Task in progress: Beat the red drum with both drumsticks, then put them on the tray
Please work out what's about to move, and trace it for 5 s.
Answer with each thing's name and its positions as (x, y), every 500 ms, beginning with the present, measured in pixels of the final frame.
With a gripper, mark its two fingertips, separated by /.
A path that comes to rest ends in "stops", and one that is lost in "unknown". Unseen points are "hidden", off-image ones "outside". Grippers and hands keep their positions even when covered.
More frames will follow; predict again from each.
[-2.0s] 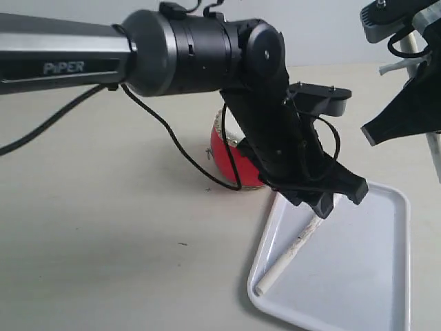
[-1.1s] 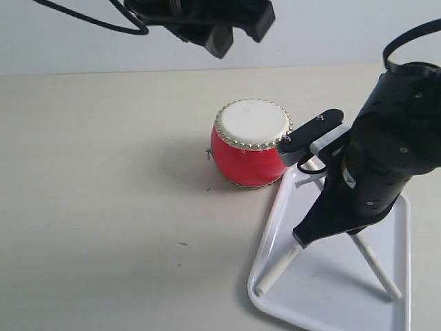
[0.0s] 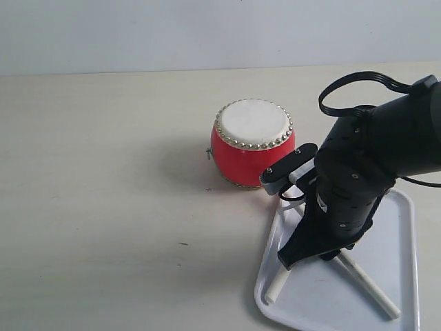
white wooden drumstick: (342, 254) (346, 246) (347, 243) stops
robot's right gripper: (314, 255)/(335, 239) (307, 231)/(331, 214) (315, 132)/(328, 126) (429, 60)/(429, 60) (432, 150)/(432, 149) (392, 217)/(393, 217) stops

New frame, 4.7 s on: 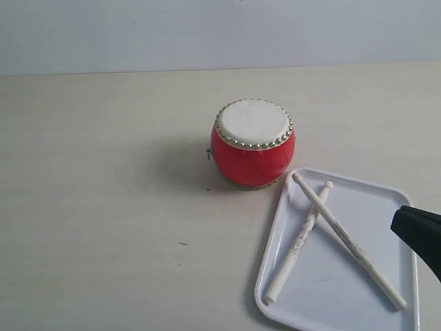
robot's right gripper: (392, 218)/(392, 218) (392, 219)/(392, 218) (392, 219)/(393, 218) (425, 220)/(425, 220) outside outside outside outside outside outside outside

